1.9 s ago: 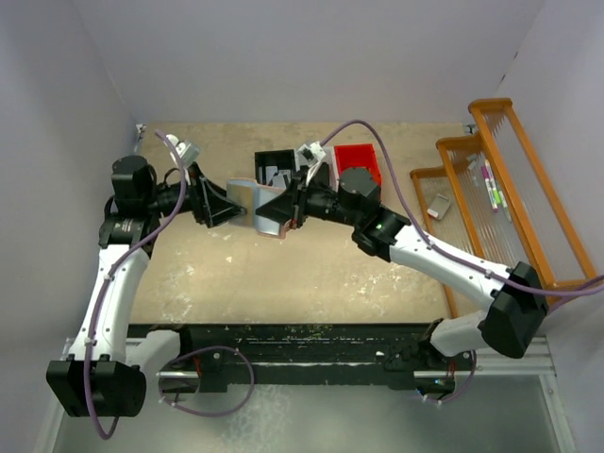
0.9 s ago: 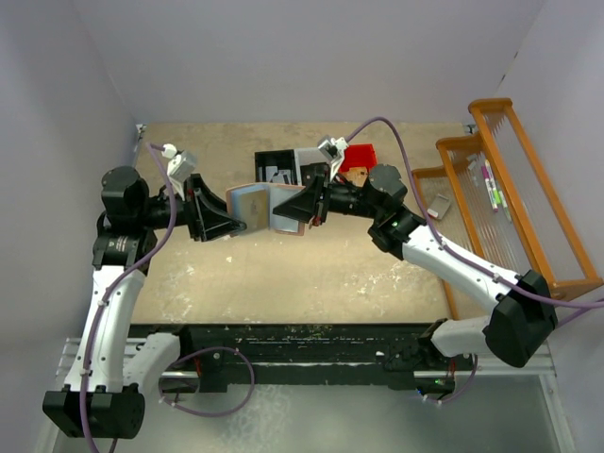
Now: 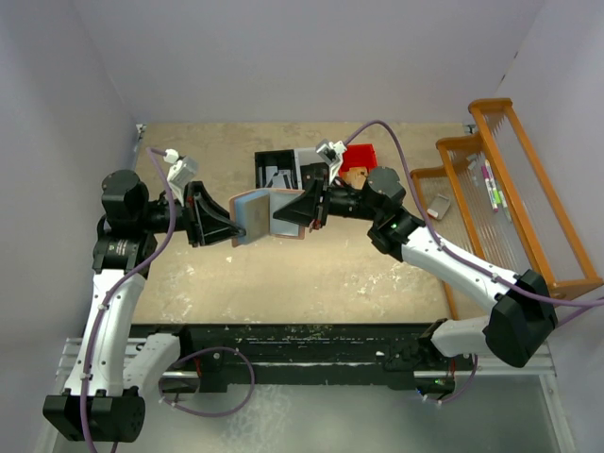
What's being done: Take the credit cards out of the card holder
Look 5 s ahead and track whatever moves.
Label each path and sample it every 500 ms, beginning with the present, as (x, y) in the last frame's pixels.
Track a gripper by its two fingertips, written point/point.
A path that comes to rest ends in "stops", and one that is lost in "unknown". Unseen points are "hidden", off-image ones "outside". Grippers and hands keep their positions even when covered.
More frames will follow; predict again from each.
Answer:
pink card holder with clear sleeves: (267, 215) (268, 215) (266, 213) (263, 210) (261, 212) (262, 221) (262, 230) (260, 225) (238, 204) (226, 221) (223, 230)
gold credit card with black stripe: (258, 217) (260, 217) hidden hidden hidden (241, 228) (241, 236) (243, 231) hidden (223, 232) (224, 235)
robot's left gripper: (245, 224)/(246, 230) (245, 225)/(246, 230) (244, 217)/(245, 221) (241, 215)/(243, 218) (235, 206)/(242, 212) (240, 208)/(248, 222) (245, 220)/(247, 231) (244, 225)/(244, 228) (219, 198)/(223, 200) (202, 218)/(205, 221) (206, 220)/(210, 224)
robot's right gripper: (274, 213)/(274, 212) (274, 212)/(274, 212) (270, 211)/(271, 210) (265, 212)/(265, 211) (263, 219)/(263, 218) (262, 227)/(262, 227) (266, 236)/(266, 236) (265, 232)/(265, 231) (273, 207)/(286, 197) (260, 210)/(282, 198) (234, 216)/(258, 200)

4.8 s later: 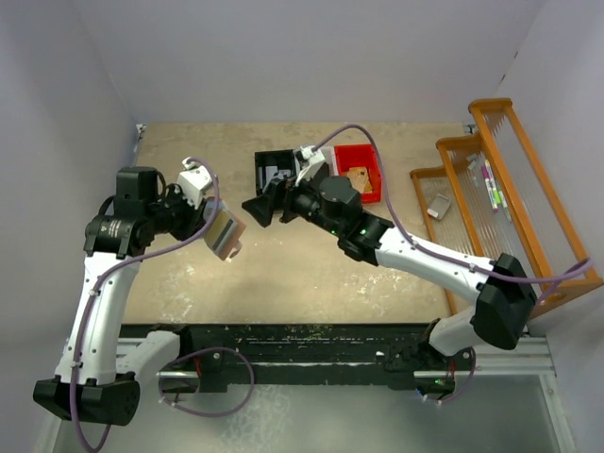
pink card holder with clear sleeves: (222, 229) (224, 230) (231, 231) (241, 235) (249, 241) (254, 247) (258, 252) (258, 252) (257, 243) (257, 231) (257, 219)
silver credit card: hidden hidden hidden (234, 227) (237, 233) (243, 243) (248, 250) (250, 252) (250, 244) (251, 232) (251, 220)
gold credit card with black stripe: (223, 232) (225, 239) (232, 240) (246, 245) (258, 253) (265, 259) (270, 263) (274, 260) (275, 250) (276, 237) (276, 224)
robot's left gripper: (202, 220)/(206, 223) (210, 221)/(214, 225) (211, 222)/(215, 226) (223, 222)/(233, 241) (237, 221)/(246, 251) (250, 231)/(246, 251) (247, 248)/(244, 259) (246, 252)/(245, 256) (247, 233)/(248, 236) (249, 220)/(250, 222) (249, 215)/(250, 217)
robot's right gripper: (243, 204)/(269, 192) (230, 227)/(250, 209) (231, 233)/(238, 226) (244, 243)/(244, 243) (258, 255)/(258, 254) (268, 266)/(268, 265) (269, 265)/(269, 264) (271, 264)/(270, 263) (290, 214)/(305, 195) (289, 210)/(294, 197) (267, 222)/(271, 214)

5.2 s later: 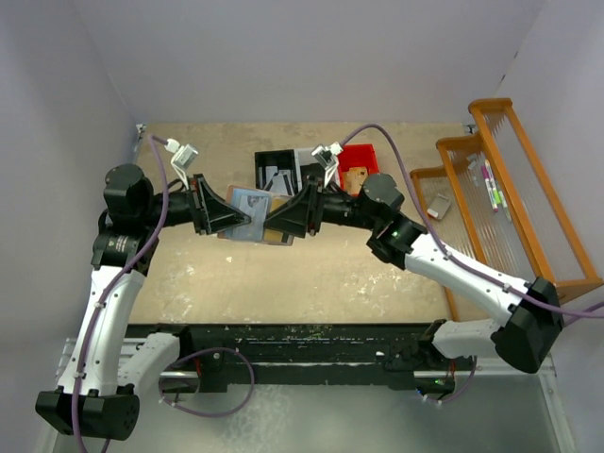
pink card holder with clear sleeves: (257, 215) (254, 214) (251, 223) (249, 231) (249, 232) (249, 231) (243, 217) (239, 213) (239, 219) (238, 225) (235, 228)
silver credit card: (251, 216) (248, 215) (245, 224) (246, 232) (249, 233) (251, 233) (284, 209) (296, 192) (286, 184) (275, 176) (275, 183)
gold credit card with black stripe: (277, 220) (274, 219) (272, 225) (272, 230) (274, 230) (275, 230) (266, 215) (260, 211) (258, 217) (256, 223) (254, 227)
robot's left gripper: (249, 215)/(250, 216) (248, 214)/(249, 216) (251, 225)/(252, 230) (251, 232)/(250, 237) (251, 232)/(250, 234) (251, 232)/(250, 235) (248, 227)/(248, 229) (235, 212)/(238, 214) (234, 220)/(237, 223) (236, 224)/(238, 228) (233, 227)/(235, 231)
robot's right gripper: (264, 223)/(267, 217) (259, 222)/(260, 221) (254, 227)/(254, 227) (260, 233)/(260, 233) (261, 236)/(260, 231) (257, 233)/(257, 233) (291, 220)/(291, 220) (297, 188)/(297, 188) (280, 179)/(280, 179) (279, 176)/(279, 176) (271, 183)/(275, 183)

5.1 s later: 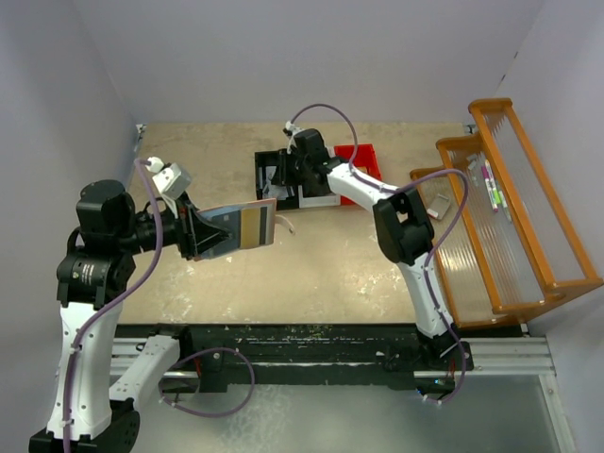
pink card holder with clear sleeves: (235, 228) (237, 220) (240, 194) (239, 195) (237, 209) (241, 239) (244, 268) (248, 256) (250, 248) (253, 246) (259, 257)
gold credit card with black stripe: (254, 227) (255, 217) (256, 188) (255, 188) (252, 201) (250, 226) (249, 251) (249, 239) (247, 233) (246, 232) (246, 247)
robot's left gripper: (232, 228)/(235, 231) (234, 219)/(236, 223) (234, 192)/(237, 194) (235, 194)/(237, 196) (231, 200)/(243, 213) (233, 225)/(242, 254) (240, 241)/(243, 254) (246, 243)/(246, 243) (247, 229)/(247, 229) (249, 235)/(251, 242) (249, 249)/(249, 251)
robot's right gripper: (273, 181)/(280, 181) (282, 159)/(306, 155) (291, 222)/(302, 210) (258, 203)/(263, 194) (252, 197)/(253, 196) (241, 235)/(241, 234) (245, 251)/(245, 250) (254, 246)/(257, 234) (265, 226)/(265, 223) (250, 225)/(250, 224) (253, 239)/(253, 238)

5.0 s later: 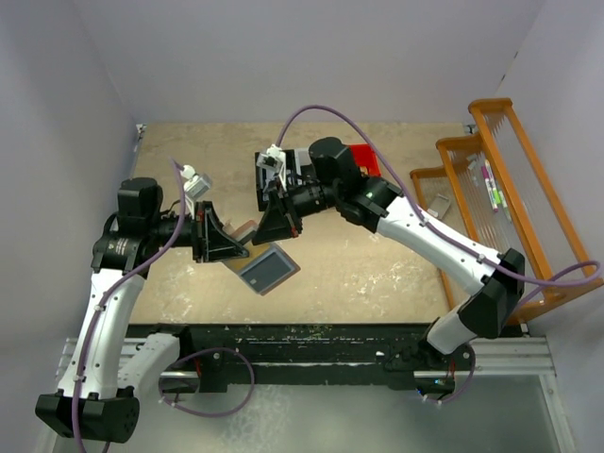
pink card holder with clear sleeves: (259, 257) (260, 257) (259, 245) (252, 224) (251, 219) (251, 220) (252, 222) stops
gold credit card with black stripe: (246, 247) (247, 249) (249, 238) (247, 219) (246, 214) (248, 217) (249, 220) (251, 224) (252, 224) (254, 227) (264, 233)
robot's left gripper: (249, 249)/(249, 251) (249, 252)/(249, 254) (250, 238)/(250, 239) (246, 214)/(246, 214) (246, 210)/(247, 210) (247, 212)/(247, 212) (247, 215)/(248, 216) (248, 218)/(248, 219) stops
robot's right gripper: (253, 239)/(253, 238) (255, 241)/(255, 241) (269, 213)/(281, 204) (263, 213)/(271, 209) (257, 222)/(261, 222) (251, 220)/(252, 220) (252, 225)/(252, 225) (259, 232)/(259, 231) (261, 233)/(259, 232) (259, 232)/(259, 232) (269, 238)/(269, 238)

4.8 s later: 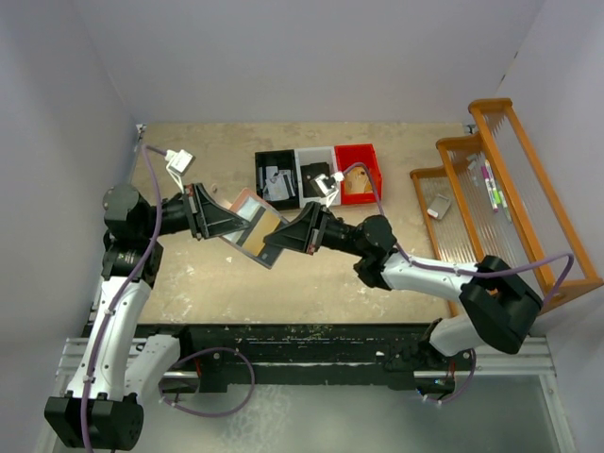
pink card holder with clear sleeves: (255, 227) (251, 225) (244, 216) (242, 218) (244, 221) (247, 223) (251, 222) (255, 222) (253, 232) (254, 229) (255, 223)
gold credit card with black stripe: (259, 230) (273, 236) (320, 192) (349, 181) (357, 181) (357, 181) hidden hidden hidden hidden (357, 181)
robot's left gripper: (248, 221)/(248, 221) (248, 220)/(248, 220) (240, 208)/(240, 208) (238, 215)/(239, 215) stops
robot's right gripper: (264, 237)/(264, 237) (281, 240)/(281, 240) (324, 207)/(324, 207) (365, 158)/(366, 158) (369, 165)/(369, 165) (356, 177)/(364, 175) (322, 153)/(348, 152) (291, 222)/(291, 207) (298, 253)/(284, 231) (299, 252)/(289, 236) (289, 245)/(287, 239)

